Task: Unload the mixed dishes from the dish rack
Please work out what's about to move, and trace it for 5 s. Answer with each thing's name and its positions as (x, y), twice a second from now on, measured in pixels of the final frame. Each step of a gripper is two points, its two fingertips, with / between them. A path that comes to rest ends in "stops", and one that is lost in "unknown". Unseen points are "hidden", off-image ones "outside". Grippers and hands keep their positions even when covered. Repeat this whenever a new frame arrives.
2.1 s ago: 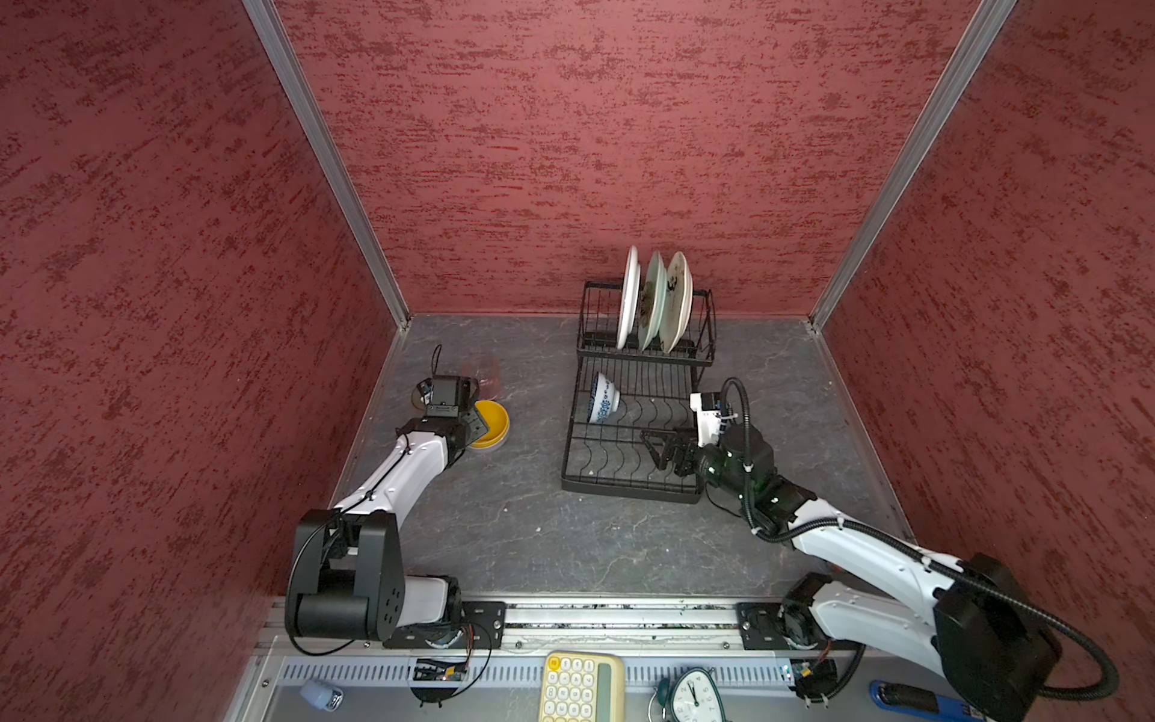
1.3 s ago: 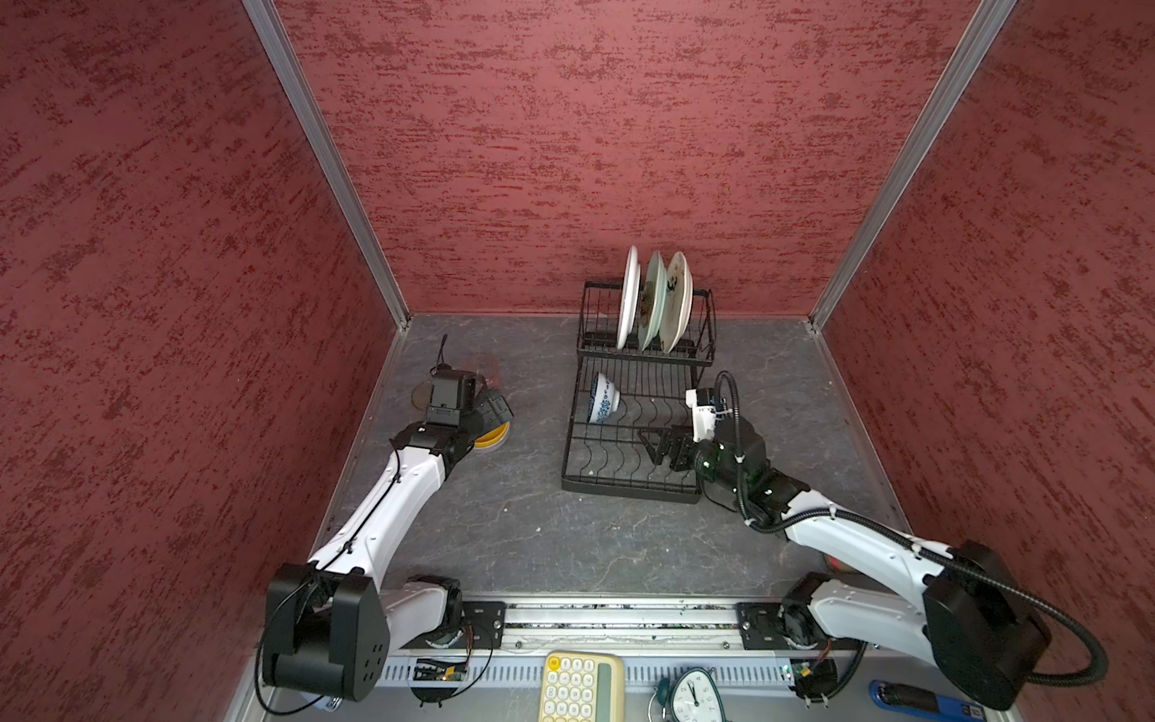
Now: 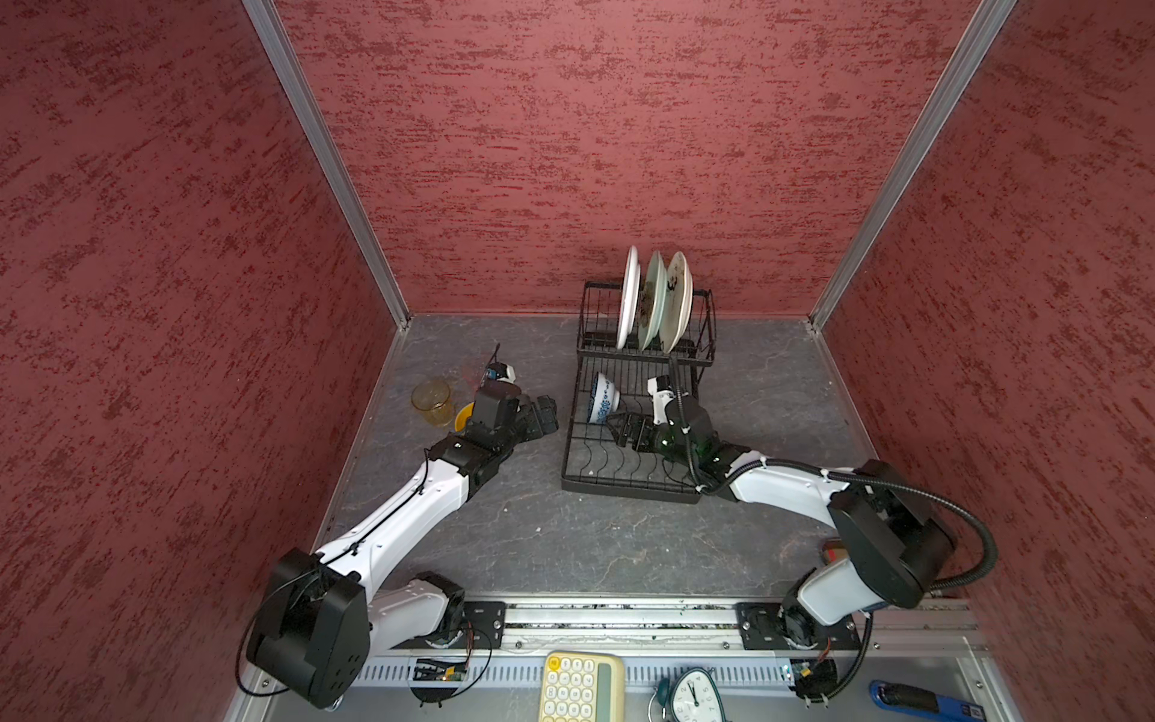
blue and white patterned bowl: (603, 397) (603, 397) (603, 397) (603, 397) (603, 397) (602, 396) (601, 395) (612, 398) (623, 403) (631, 411) (633, 416)
robot's right gripper: (608, 418)/(639, 422) (600, 412)/(632, 416) (592, 399)/(624, 403) (592, 401)/(618, 403) (591, 400)/(616, 401) (590, 401)/(615, 400) (591, 401)/(617, 399) (600, 400)/(627, 399) (612, 408)/(639, 408) (627, 417)/(652, 419) (629, 416)/(653, 419)

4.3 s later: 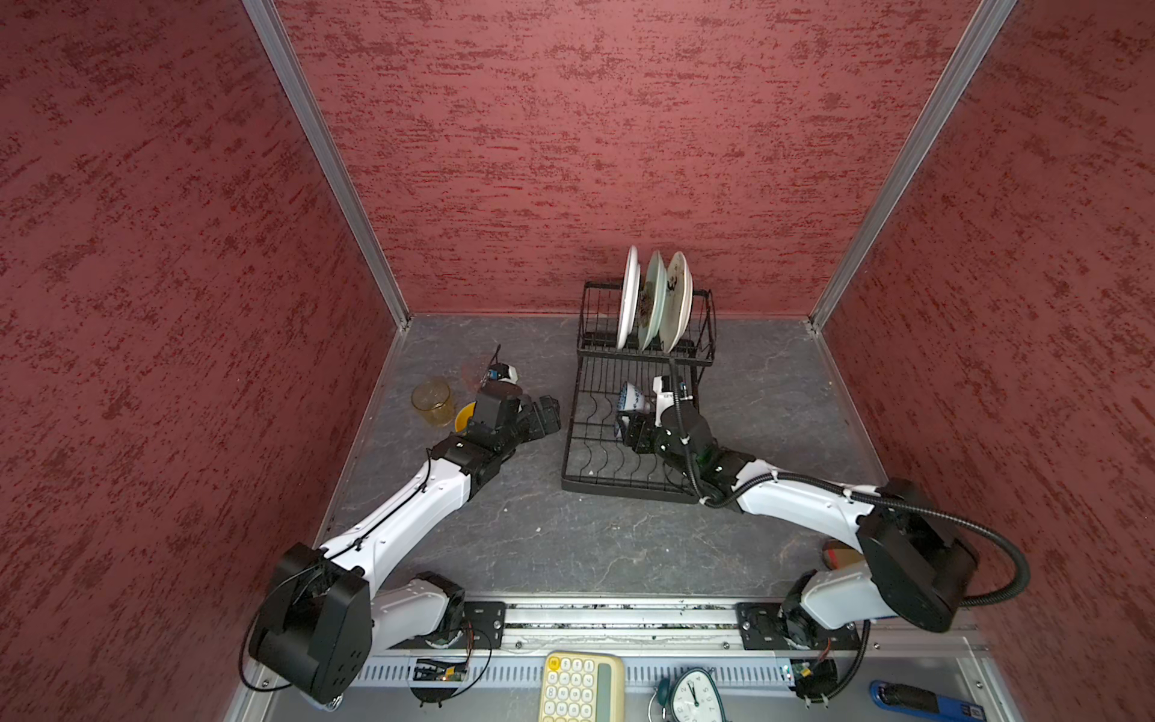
blue and white patterned bowl: (628, 408) (635, 415) (630, 417) (620, 415) (616, 415) (614, 413) (617, 412) (614, 419) (599, 421) (561, 412) (516, 404)
robot's left gripper: (517, 415)/(557, 405) (524, 418)/(563, 405) (553, 429)/(592, 419) (569, 438)/(606, 427) (588, 426)/(609, 419) (597, 421)/(604, 419) (598, 415)/(602, 414) (594, 423)/(597, 422) (581, 427)/(583, 426) (540, 421)/(543, 420) (482, 413)/(485, 411)
robot's right gripper: (620, 413)/(646, 415) (629, 418)/(653, 421) (627, 421)/(649, 424) (618, 419)/(636, 420) (617, 420)/(632, 422) (617, 419)/(632, 420) (619, 418)/(634, 420) (618, 418)/(641, 421) (629, 411)/(654, 414) (642, 418)/(670, 421) (659, 428)/(689, 429)

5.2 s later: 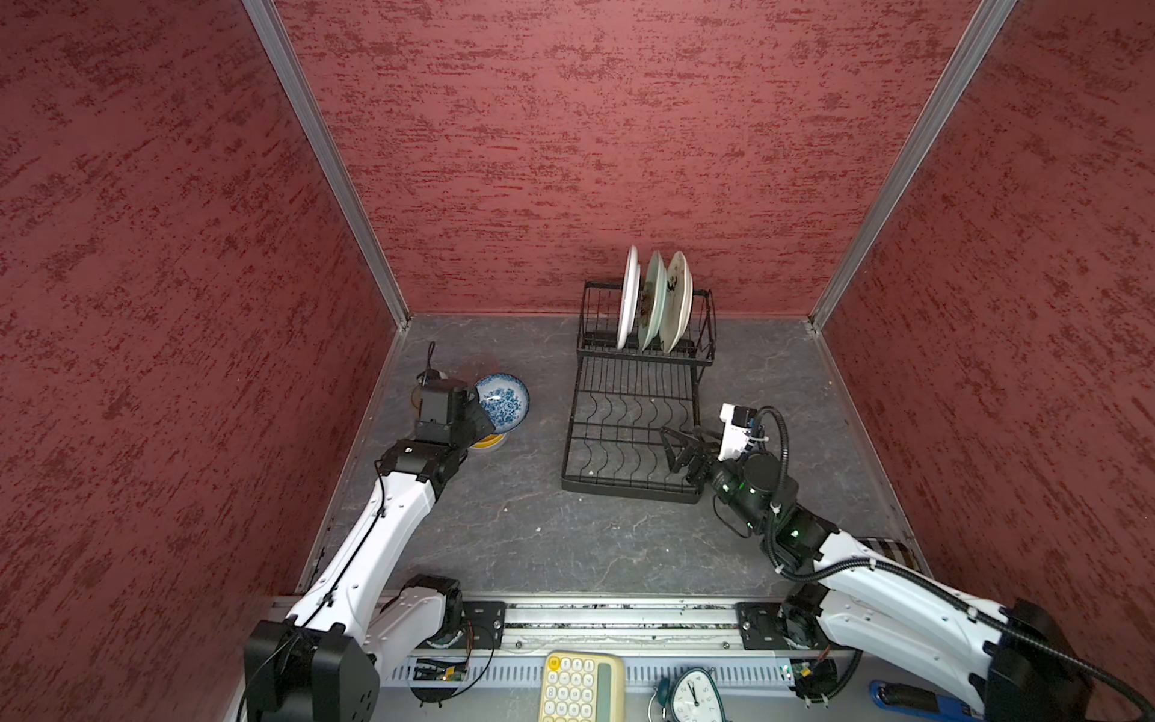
blue and white patterned bowl: (500, 403) (491, 410) (482, 416) (480, 417) hidden (480, 417) stops
robot's left gripper: (472, 416)/(475, 414) (460, 426)/(463, 425) (458, 427)/(461, 426) (440, 434)/(480, 411) (469, 419)/(513, 401) (515, 395)/(563, 385) (565, 357)/(611, 352) (593, 317)/(630, 318) (609, 306)/(635, 307) (611, 306)/(632, 307) (617, 301)/(630, 302)
robot's right gripper: (662, 430)/(693, 430) (658, 435)/(691, 435) (655, 432)/(689, 432) (651, 432)/(685, 432) (657, 421)/(694, 420) (649, 432)/(684, 427) (664, 428)/(696, 422) (675, 431)/(709, 429) (681, 435)/(718, 437) stops

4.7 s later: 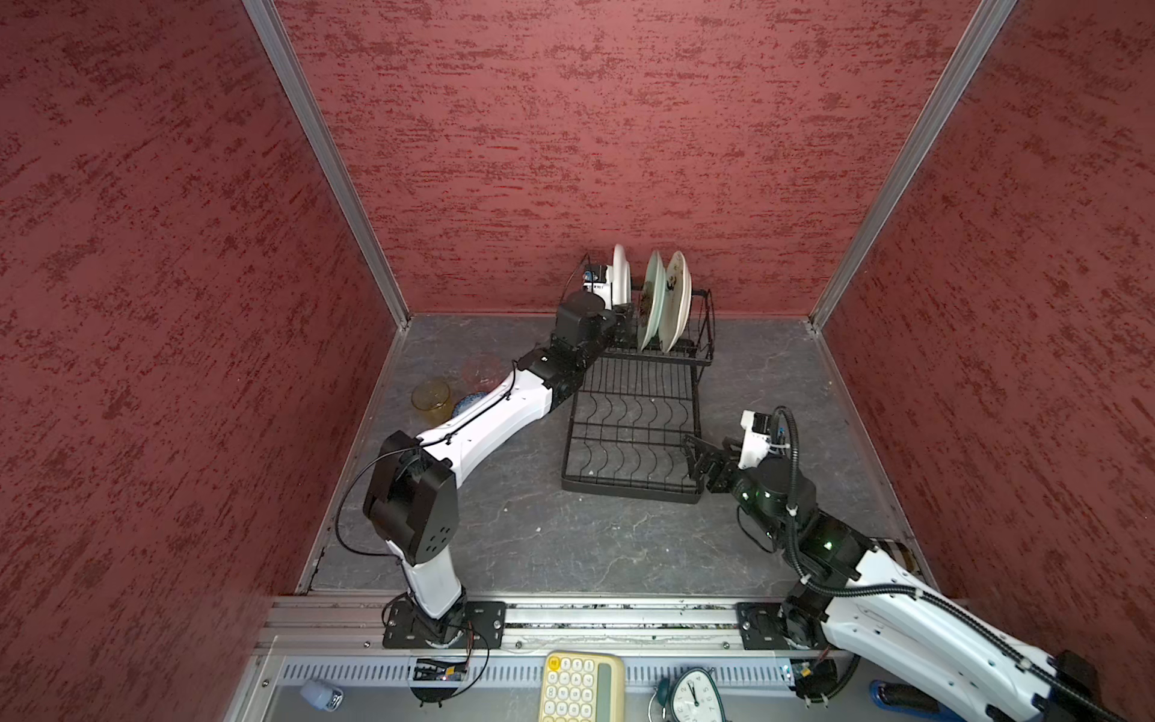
white watermelon-print plate: (621, 296) (621, 296) (621, 294) (623, 294) (624, 287) (622, 282) (606, 298) (582, 339) (571, 374) (579, 404) (600, 424)
robot's left gripper: (614, 304)/(631, 305) (621, 298)/(631, 299) (621, 297)/(628, 298) (624, 298)/(631, 298) (627, 289)/(635, 291) (624, 285)/(631, 286) (605, 311)/(613, 314) (579, 358)/(587, 360) (569, 386)/(577, 388) (578, 415)/(585, 418) (600, 437)/(606, 442)

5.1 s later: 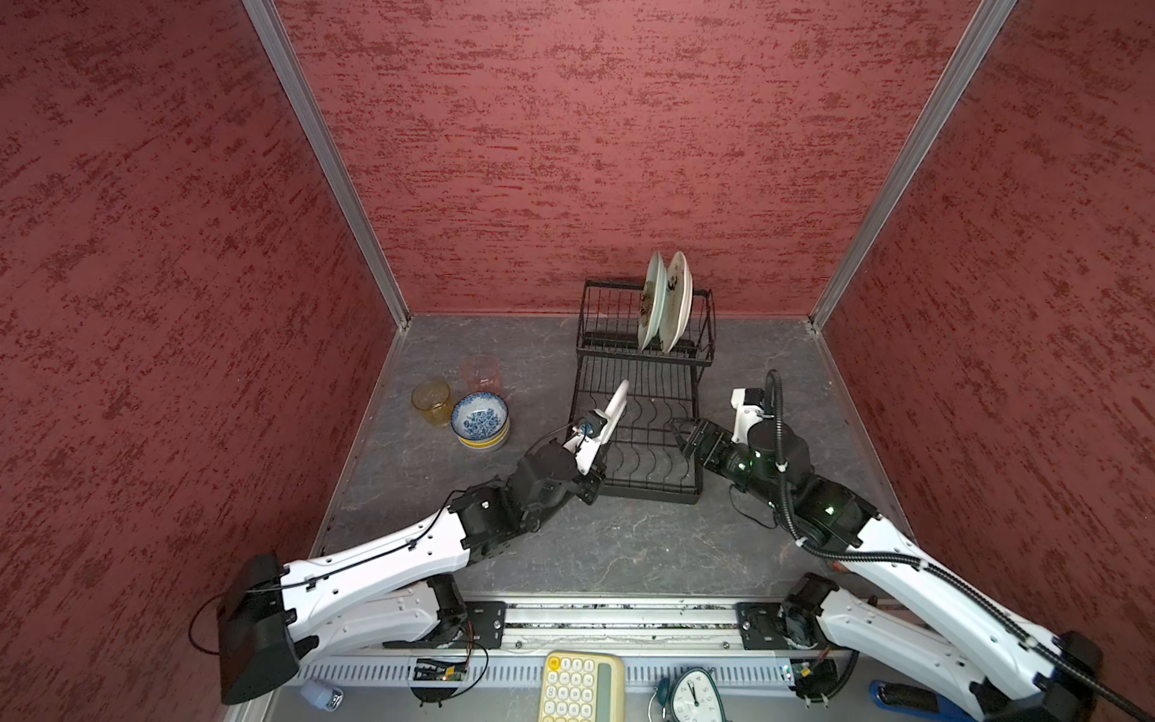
white watermelon-print plate: (603, 426) (628, 439) (646, 440) (656, 434) (653, 432) (652, 431) (655, 424) (658, 417) (666, 422) (677, 434) (704, 439)
robot's left gripper: (602, 439)/(609, 444) (627, 456)/(633, 462) (647, 460)/(651, 466) (661, 453)/(665, 460) (655, 453)/(659, 460) (658, 454)/(662, 460) (659, 445)/(672, 463) (650, 437)/(672, 464) (627, 417)/(668, 458) (609, 409)/(655, 445) (592, 406)/(639, 438)
robot's right gripper: (672, 422)/(702, 438) (669, 415)/(697, 434) (666, 411)/(690, 432) (667, 412)/(681, 427) (668, 416)/(676, 428) (672, 418)/(678, 428) (680, 418)/(685, 425) (683, 419)/(687, 424) (690, 427)/(692, 430) (696, 436)/(699, 440) (723, 444)/(727, 448)

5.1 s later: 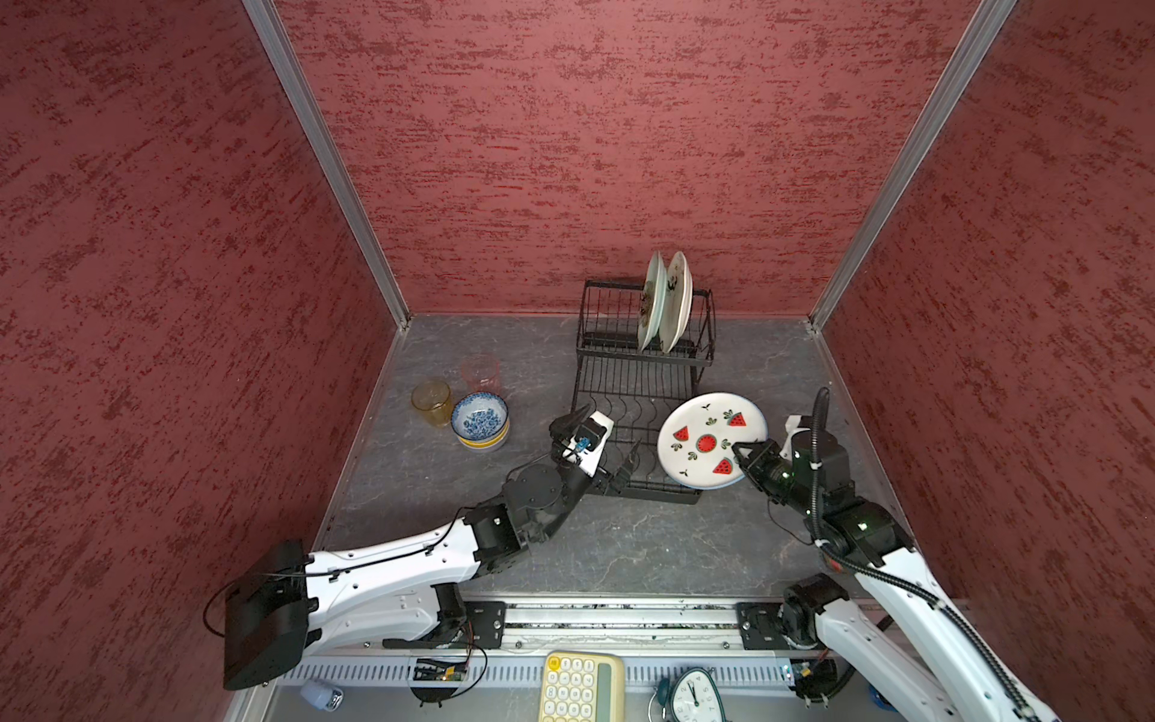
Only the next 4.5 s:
white watermelon-print plate: (713, 440) (742, 439) (763, 431) (768, 434) (763, 442) (759, 441) (752, 439) stops
robot's right gripper: (735, 446)/(738, 450) (763, 446)/(767, 451) (783, 439)/(787, 444) (785, 441)/(788, 446) (781, 449)/(783, 454) (780, 449)/(782, 454) (777, 446)/(783, 459) (776, 443)/(785, 460) (770, 441)/(782, 463) (758, 431)/(775, 458)

